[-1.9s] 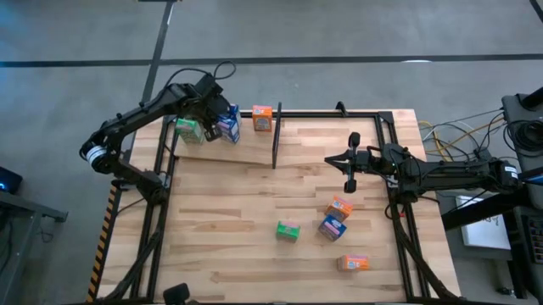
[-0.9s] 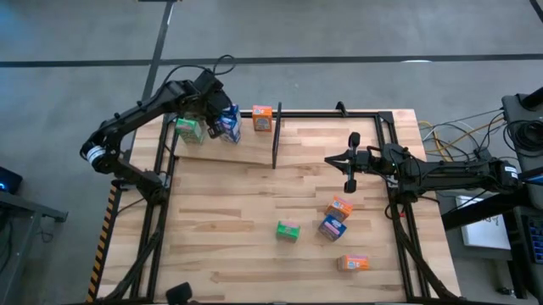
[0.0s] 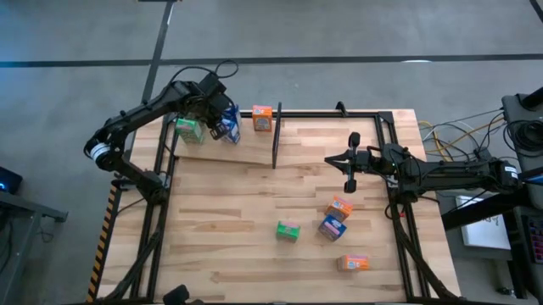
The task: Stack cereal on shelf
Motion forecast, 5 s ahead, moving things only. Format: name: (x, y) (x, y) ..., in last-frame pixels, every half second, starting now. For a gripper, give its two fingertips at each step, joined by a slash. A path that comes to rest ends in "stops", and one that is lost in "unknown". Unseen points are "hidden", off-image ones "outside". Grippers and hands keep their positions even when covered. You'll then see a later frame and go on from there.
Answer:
robot's left gripper: (219, 122)/(219, 122) (221, 121)/(221, 121) (232, 134)/(232, 134) (220, 127)/(220, 127) (218, 123)/(218, 123) (216, 119)/(216, 119) (217, 121)/(217, 121) (215, 124)/(215, 124) (216, 123)/(216, 123) (214, 120)/(214, 120) (214, 125)/(214, 125)
robot's right gripper: (324, 159)/(324, 159) (324, 158)/(324, 158) (306, 151)/(306, 151) (275, 126)/(275, 126) (256, 116)/(256, 116) (243, 114)/(243, 114) (236, 117)/(236, 117) stops

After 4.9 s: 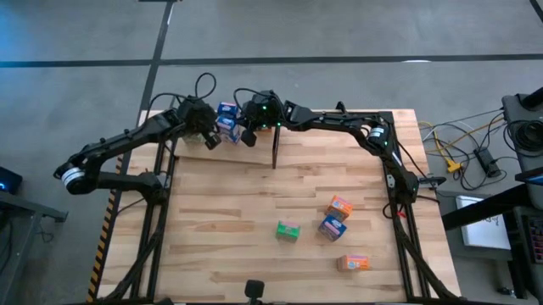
robot's left gripper: (215, 123)/(215, 123) (215, 127)/(215, 127) (214, 128)/(214, 128) (214, 129)/(214, 129) (231, 161)/(231, 161) (234, 194)/(234, 194) (234, 203)/(234, 203) stops
robot's right gripper: (235, 120)/(235, 120) (235, 120)/(235, 120) (235, 119)/(235, 119) (242, 129)/(242, 129) (270, 168)/(270, 168) (281, 212)/(281, 211) (328, 228)/(328, 228) (339, 221)/(339, 221) (338, 208)/(341, 203) (339, 213)/(346, 198) (337, 211)/(341, 203)

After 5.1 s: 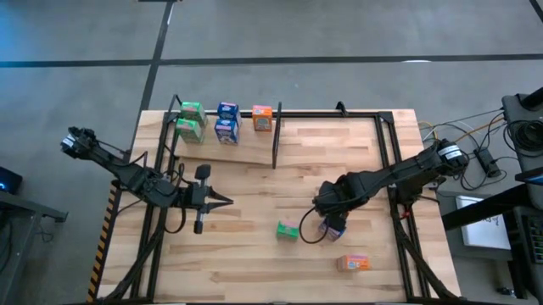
orange cereal box: hidden (320, 177) (285, 177) (260, 158) (259, 143) hidden hidden hidden (260, 147) stops
robot's left gripper: (233, 202)/(233, 202) (233, 202)/(233, 202) (233, 200)/(233, 200) (229, 197)/(229, 197) (226, 195)/(226, 195) stops
robot's right gripper: (337, 210)/(340, 203) (327, 184)/(331, 178) (297, 181)/(299, 173) (272, 162)/(275, 154) (264, 143)/(266, 136) (262, 138)/(263, 131) (260, 140)/(261, 133) (258, 147)/(259, 140) (259, 146)/(260, 138) (257, 146)/(260, 135) (261, 142)/(263, 129)

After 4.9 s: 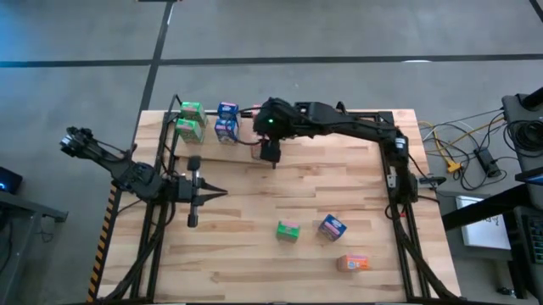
orange cereal box: (260, 148) (260, 148) (260, 148) (260, 148) (260, 148) (260, 148) (260, 148) (260, 148) (260, 143) (261, 133) (264, 131)
robot's left gripper: (227, 192)/(227, 192) (230, 194)/(230, 194) (241, 197)/(241, 197) (248, 169)/(250, 177) (251, 146)/(256, 161) (263, 141)/(263, 155) (263, 133)/(263, 148) (263, 135)/(263, 149) (263, 136)/(262, 147) (261, 120)/(262, 131) (263, 120)/(263, 131)
robot's right gripper: (259, 140)/(262, 128) (271, 169)/(271, 158) (287, 182)/(287, 171) (300, 181)/(299, 170) (308, 181)/(308, 170) stops

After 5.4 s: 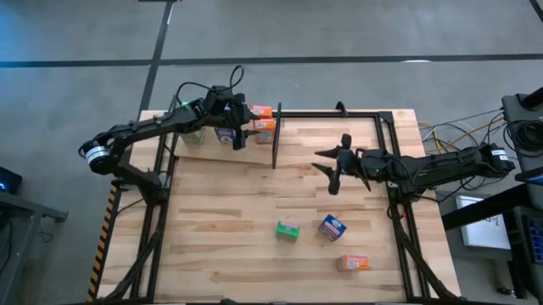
robot's left gripper: (260, 120)/(260, 132) (255, 133)/(255, 143) (249, 139)/(250, 148) (234, 140)/(235, 149) (229, 139)/(230, 149) (229, 139)/(231, 149) (231, 139)/(233, 148) (232, 138)/(234, 148) (233, 140)/(235, 150) (241, 160)/(241, 169) (247, 186)/(246, 196)
robot's right gripper: (311, 163)/(314, 154) (301, 139)/(301, 139) (282, 125)/(282, 125) (276, 127)/(276, 127) (272, 129)/(272, 129) (272, 128)/(272, 128) (271, 126)/(271, 126) (271, 126)/(271, 126) (282, 134)/(282, 134) (293, 155)/(293, 155) (300, 195)/(300, 195)

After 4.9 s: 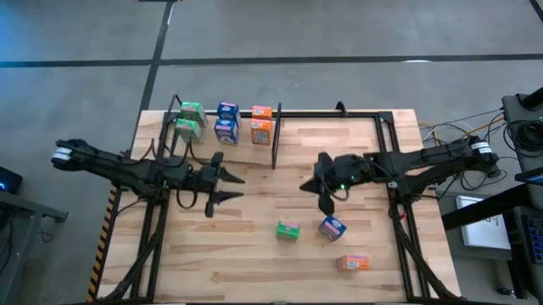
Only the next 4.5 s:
green cereal box: (288, 231) (288, 231) (288, 231) (288, 232) (288, 232) (288, 232) (287, 232) (277, 225) (251, 208) (220, 175)
robot's left gripper: (245, 182)/(244, 192) (260, 198)/(258, 208) (276, 218)/(274, 230) (285, 224)/(282, 241) (288, 223)/(286, 240) (290, 220)/(288, 236) (289, 223)/(288, 235) (285, 226)/(282, 236) (256, 202)/(253, 213) (211, 160)/(213, 171)
robot's right gripper: (299, 189)/(299, 189) (302, 205)/(302, 205) (316, 204)/(316, 204) (321, 202)/(321, 202) (322, 203)/(322, 203) (323, 202)/(323, 202) (323, 202)/(323, 202) (323, 202)/(323, 202) (319, 201)/(319, 201) (315, 203)/(315, 203)

